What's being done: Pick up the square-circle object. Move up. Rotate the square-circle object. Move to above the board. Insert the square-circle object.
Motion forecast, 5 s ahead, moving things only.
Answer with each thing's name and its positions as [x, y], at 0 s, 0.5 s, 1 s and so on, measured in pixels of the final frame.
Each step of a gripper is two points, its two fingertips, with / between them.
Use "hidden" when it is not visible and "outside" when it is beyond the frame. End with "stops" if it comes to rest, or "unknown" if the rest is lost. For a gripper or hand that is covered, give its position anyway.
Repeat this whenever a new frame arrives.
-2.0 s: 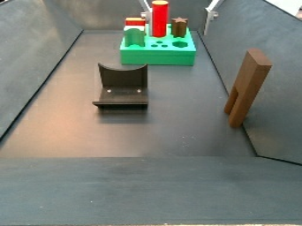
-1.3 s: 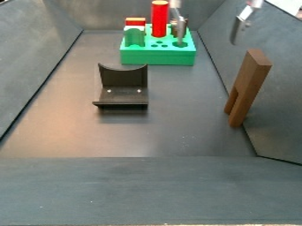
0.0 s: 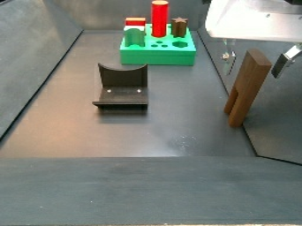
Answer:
brown two-pronged square-circle peg: [247, 86] [247, 86] [248, 88] [250, 82] [250, 64] [223, 35] [201, 20] [195, 26] [197, 43] [194, 62] [193, 66]
gripper: [229, 72]/[271, 75] [240, 73]/[259, 74] [240, 75]/[259, 76] [241, 72]/[261, 73] [247, 51]/[268, 53] [214, 5]/[234, 8] outside outside [189, 28]/[207, 27] [185, 52]/[202, 51] [184, 53]/[201, 53]

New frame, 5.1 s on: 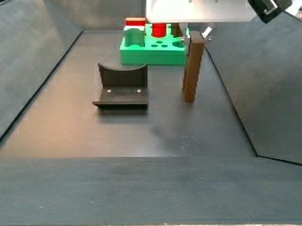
brown two-pronged square-circle peg: [193, 66] [194, 66] [194, 66] [194, 66] [194, 66] [194, 66] [194, 66] [194, 66] [194, 66] [195, 63] [198, 54]
gripper: [184, 53]/[201, 53] [174, 53]/[210, 53] [176, 28]/[216, 29] [179, 20]/[220, 23] [181, 18]/[220, 27] [184, 17]/[217, 29] [189, 16]/[211, 30] [195, 16]/[205, 30] [193, 33]/[201, 49] [192, 53]/[195, 61] [197, 39]/[200, 46]

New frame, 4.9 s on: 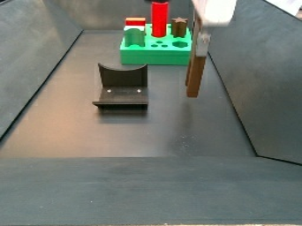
brown two-pronged square-circle peg: [197, 58] [203, 37] [205, 8] hidden hidden hidden hidden hidden hidden [185, 0] [182, 1]
gripper: [196, 44]/[199, 51] [203, 18]/[206, 24] outside outside outside outside outside outside outside outside outside

